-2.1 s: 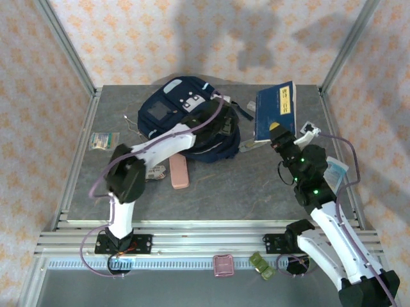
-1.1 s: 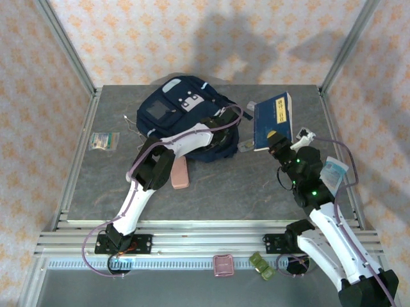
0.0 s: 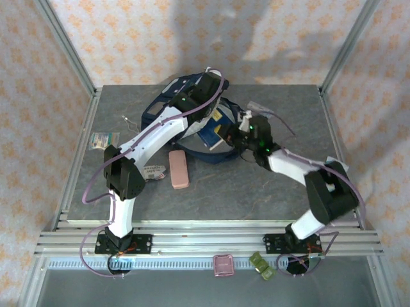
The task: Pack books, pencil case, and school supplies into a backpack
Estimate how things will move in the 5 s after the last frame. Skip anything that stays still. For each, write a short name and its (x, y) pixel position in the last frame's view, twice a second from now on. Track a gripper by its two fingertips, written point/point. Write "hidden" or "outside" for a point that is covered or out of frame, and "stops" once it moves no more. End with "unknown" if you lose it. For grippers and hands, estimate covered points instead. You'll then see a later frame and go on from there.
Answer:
navy blue backpack: (192, 119) (193, 119) (193, 120) (195, 120) (197, 119) (200, 118) (203, 117) (204, 117) (203, 117) (205, 116) (207, 115)
blue book with yellow label: (212, 127) (209, 122) (206, 116) hidden hidden hidden hidden hidden hidden hidden hidden
yellow highlighter in clear packet: hidden hidden (258, 143) (259, 143) hidden hidden (272, 138) stops
left gripper: (218, 98)/(221, 95) (220, 98)/(222, 95) (221, 98)/(224, 95) (224, 97)/(227, 94) (233, 91)/(234, 88) (214, 111)/(214, 104) (195, 131)/(194, 120) (186, 143)/(183, 133) (181, 145)/(179, 141) (182, 139)/(181, 136) (184, 136)/(183, 133)
right gripper: (217, 129)/(218, 132) (214, 126)/(216, 130) (212, 123)/(214, 127) (212, 124)/(215, 129) (228, 130)/(227, 136) (221, 140)/(219, 146) (214, 150)/(212, 157) (212, 151)/(210, 157) (214, 154)/(212, 160) (204, 154)/(203, 161) (197, 144)/(195, 151)

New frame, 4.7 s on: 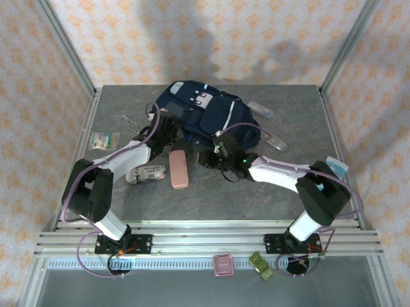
right gripper: (199, 154)/(198, 161) (195, 137)/(193, 145) (195, 137)/(193, 144) (195, 138)/(193, 144) (195, 139)/(193, 145) (200, 142)/(198, 150) (199, 140)/(197, 147) (196, 137)/(195, 143) (197, 139)/(195, 145) (199, 145)/(197, 152) (201, 151)/(199, 159)

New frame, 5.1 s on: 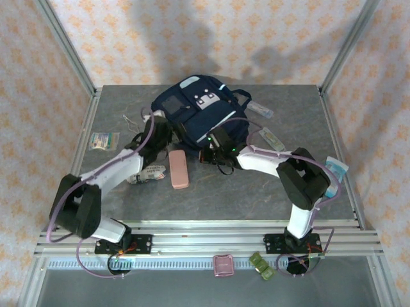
navy blue backpack: (202, 114) (200, 114) (199, 114) (202, 116) (209, 120) (215, 120) (214, 119) (213, 119) (215, 119) (218, 118) (219, 118)
slim clear plastic box: (260, 109) (260, 109) (260, 109) (260, 109) (260, 109) (263, 111) (263, 111) (263, 111) (266, 113) (277, 119) (279, 121)
left gripper: (180, 141)/(179, 131) (185, 144)/(184, 136) (190, 147)/(188, 141) (189, 144)/(188, 139) (184, 137)/(183, 133) (182, 127)/(181, 120) (195, 149)/(194, 141) (187, 147)/(186, 143) (182, 139)/(180, 135) (178, 131)/(177, 124) (186, 138)/(185, 131)
right gripper: (201, 152)/(200, 161) (202, 151)/(201, 159) (202, 150)/(201, 158) (208, 152)/(207, 158) (217, 155)/(217, 159) (202, 148)/(201, 154) (198, 150)/(196, 157) (207, 151)/(206, 157) (223, 149)/(222, 154) (212, 146)/(210, 152) (205, 146)/(203, 153)

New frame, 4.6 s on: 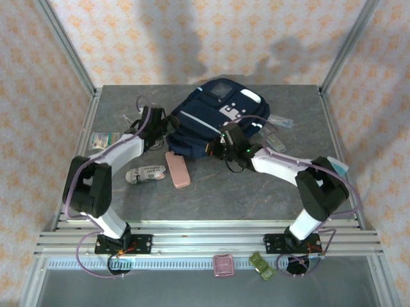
yellow highlighter in clear packet: (272, 140) (272, 140) (272, 140) (272, 140) (273, 140) (279, 144) (281, 147) stops
left gripper: (177, 130)/(176, 122) (188, 140)/(187, 134) (193, 144)/(192, 139) (192, 139)/(190, 135) (193, 136)/(192, 133) (188, 130)/(188, 126) (179, 123)/(178, 118) (197, 134)/(196, 127) (216, 146)/(216, 137) (218, 146)/(220, 139) (215, 150)/(216, 145)
right gripper: (208, 145)/(206, 152) (205, 147)/(203, 153) (212, 146)/(210, 152) (230, 141)/(228, 147) (234, 139)/(233, 144) (224, 149)/(222, 156) (217, 153)/(214, 159) (233, 149)/(231, 155) (251, 146)/(249, 150) stops

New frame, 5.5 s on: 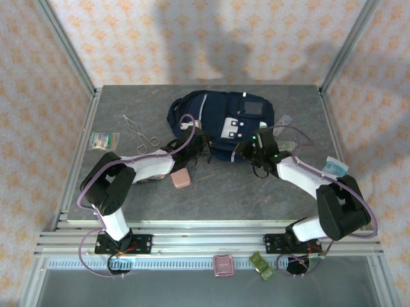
left gripper: (209, 152)/(211, 141) (211, 150)/(213, 140) (214, 147)/(215, 138) (214, 147)/(216, 139) (213, 150)/(215, 144) (212, 152)/(214, 147) (212, 153)/(214, 149) (214, 152)/(215, 149) (214, 153)/(216, 149) (204, 150)/(206, 147) (204, 151)/(206, 145)
right gripper: (238, 145)/(236, 152) (237, 145)/(234, 151) (235, 146)/(232, 151) (234, 146)/(231, 151) (234, 146)/(231, 152) (234, 146)/(231, 152) (232, 145)/(232, 152) (229, 142)/(234, 154) (227, 143)/(233, 153) (229, 141)/(233, 150) (232, 139)/(237, 148)

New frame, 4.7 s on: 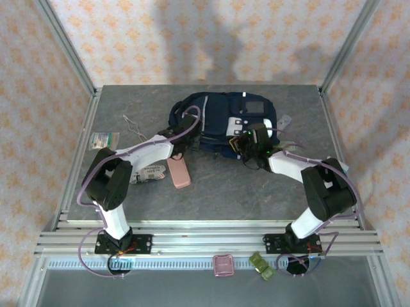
navy blue backpack: (224, 124) (227, 122) (231, 121) stops
slim clear plastic box: (281, 126) (284, 124) (286, 121) stops
left gripper: (197, 148)/(199, 145) (209, 152)/(211, 146) (221, 157)/(224, 147) (218, 158)/(221, 149) (211, 159)/(215, 151) (214, 154)/(218, 147) (219, 155)/(223, 148) (219, 155)/(223, 149) (217, 154)/(220, 150) (212, 153)/(215, 148) (207, 151)/(210, 147)
right gripper: (231, 140)/(234, 149) (234, 138)/(239, 148) (236, 137)/(243, 147) (236, 138)/(242, 147) (234, 140)/(238, 147) stops

